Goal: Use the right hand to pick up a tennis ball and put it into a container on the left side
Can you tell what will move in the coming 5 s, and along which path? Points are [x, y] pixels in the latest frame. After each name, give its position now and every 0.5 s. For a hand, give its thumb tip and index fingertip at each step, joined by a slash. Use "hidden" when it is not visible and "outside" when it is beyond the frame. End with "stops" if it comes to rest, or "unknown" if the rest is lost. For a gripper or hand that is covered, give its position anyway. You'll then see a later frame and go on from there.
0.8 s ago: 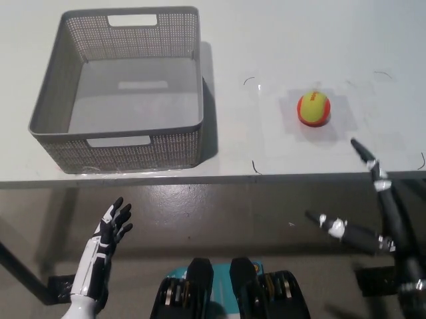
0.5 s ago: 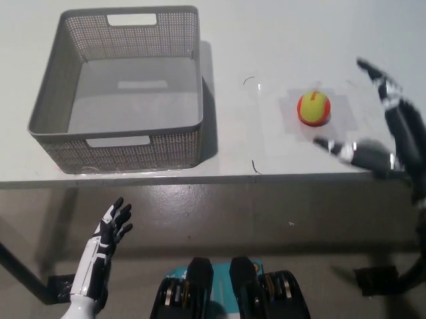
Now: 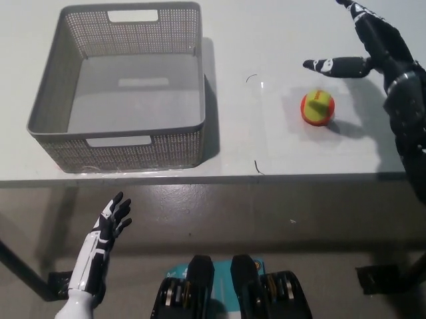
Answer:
yellow and orange tennis ball: [315, 108] [315, 108] [315, 108] [315, 108] [315, 108] [317, 102] [322, 85] [284, 29] [187, 16] [136, 61] [128, 118]
left robot hand: [109, 218]/[121, 193] [109, 218]/[122, 193] [110, 218]/[123, 193] [112, 218]/[124, 193] [113, 217]/[124, 193] [114, 216]/[125, 192] [115, 213]/[126, 189] [116, 213]/[126, 189] [118, 213]/[128, 189] stops
right robot hand: [304, 64]/[335, 0] [302, 83]/[330, 31] [296, 105]/[322, 60] [293, 122]/[316, 80] [295, 127]/[318, 87] [308, 119]/[323, 83] [314, 103]/[330, 69] [274, 49]/[299, 16] [181, 40]/[205, 2] [136, 83]/[138, 41] [116, 95]/[132, 31]

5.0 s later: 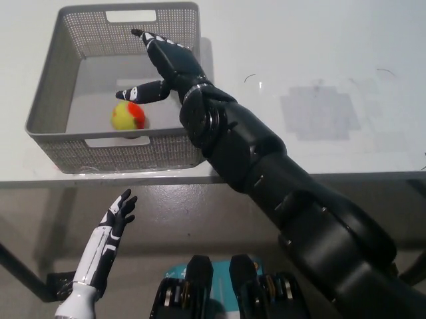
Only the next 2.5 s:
yellow and orange tennis ball: [128, 118] [111, 127] [107, 131] stops
left robot hand: [120, 213]/[130, 189] [122, 212]/[131, 188] [124, 213]/[132, 190] [124, 215]/[133, 192] [124, 216]/[134, 193] [122, 233]/[130, 209]
right robot hand: [116, 95]/[132, 31] [138, 67]/[171, 9] [217, 114]/[251, 48] [294, 215]/[332, 151] [317, 272]/[356, 212] [317, 275]/[353, 215]

